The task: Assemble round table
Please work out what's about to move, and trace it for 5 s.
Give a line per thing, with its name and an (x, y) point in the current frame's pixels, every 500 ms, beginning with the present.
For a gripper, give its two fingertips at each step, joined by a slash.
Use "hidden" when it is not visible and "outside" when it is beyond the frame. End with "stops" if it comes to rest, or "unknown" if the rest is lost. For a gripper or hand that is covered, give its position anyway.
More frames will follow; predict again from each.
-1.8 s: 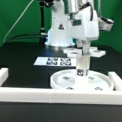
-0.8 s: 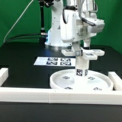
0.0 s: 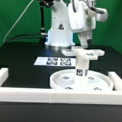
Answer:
gripper: (89, 45)/(86, 47) (87, 43)/(98, 45) (82, 44)/(101, 45) (82, 43)/(105, 44) (80, 44)/(100, 43) (78, 45)/(93, 43) (81, 48)/(90, 44) (79, 52)/(88, 48) (78, 54)/(87, 50) (79, 54)/(85, 51) (77, 53)/(87, 51)

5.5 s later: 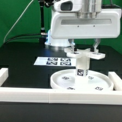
gripper: (77, 53)/(90, 52) (77, 52)/(92, 53) (78, 52)/(91, 54) (81, 52)/(88, 54) (84, 51)/(84, 54) (85, 50)/(85, 54) (84, 47)/(88, 50) (82, 47)/(96, 49) (78, 47)/(98, 48) (80, 47)/(102, 48) (79, 49)/(98, 47)

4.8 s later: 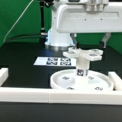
gripper: (79, 48)/(100, 47) (79, 49)/(94, 47) (81, 50)/(90, 47) (82, 53)/(85, 48) (83, 54)/(85, 49) (82, 56)/(84, 51) (82, 55)/(84, 52) (79, 55)/(84, 52) (76, 54)/(88, 53) (77, 53)/(91, 53) (78, 52)/(92, 54)

